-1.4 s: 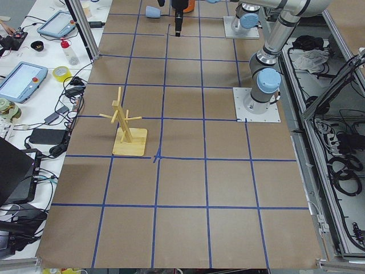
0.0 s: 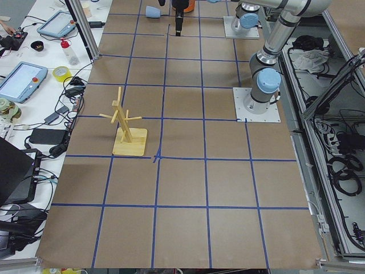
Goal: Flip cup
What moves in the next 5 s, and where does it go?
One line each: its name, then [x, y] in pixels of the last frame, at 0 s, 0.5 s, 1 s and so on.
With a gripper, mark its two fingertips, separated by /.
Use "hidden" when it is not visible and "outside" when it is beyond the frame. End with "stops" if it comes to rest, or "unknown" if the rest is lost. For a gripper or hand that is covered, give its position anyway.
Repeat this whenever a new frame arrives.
light blue cup: [153, 12] [153, 12] [153, 12] [153, 12] [153, 12] [153, 12] [152, 12] [151, 12] [149, 12] [147, 25] [150, 41]
robot's right gripper: outside outside outside [159, 5]/outside [156, 11]/[159, 3] [153, 16]/[156, 8] [151, 18]/[155, 10] [151, 18]/[154, 11] [148, 16]/[151, 10] [149, 30]/[146, 23] [156, 47]/[147, 43]

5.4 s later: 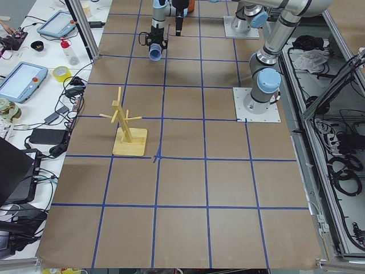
light blue cup: [156, 53] [156, 60] [156, 65] [156, 66] [155, 66] [155, 67] [155, 67] [155, 67] [155, 67] hidden hidden
robot's left gripper: [178, 36]/[178, 25] [178, 37]/[178, 25] [178, 36]/[179, 25] [178, 36]/[179, 25] [178, 36]/[179, 25] [175, 39]/[176, 26] [170, 51]/[172, 36] [163, 62]/[165, 46] [156, 66]/[158, 51] [153, 72]/[154, 58] [154, 73]/[153, 59]
robot's right gripper: [162, 56]/[151, 54] [163, 65]/[153, 63] [161, 68]/[150, 66] [162, 66]/[149, 63] [161, 59]/[148, 55] [159, 34]/[149, 27] [162, 7]/outside outside outside outside outside

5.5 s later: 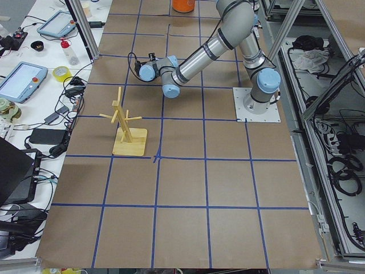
light blue cup: hidden hidden hidden hidden [151, 81] [145, 84] [142, 91] stops
robot's left gripper: [156, 69]/[154, 57] [155, 63]/[154, 57] [154, 57]/[154, 56] [153, 57]/[152, 56] [151, 70]/[151, 69] [145, 80]/[145, 79] [142, 86]/[142, 85] [143, 88]/[145, 84] [146, 75]/[149, 66] [157, 48]/[161, 39] [167, 37]/[171, 28]

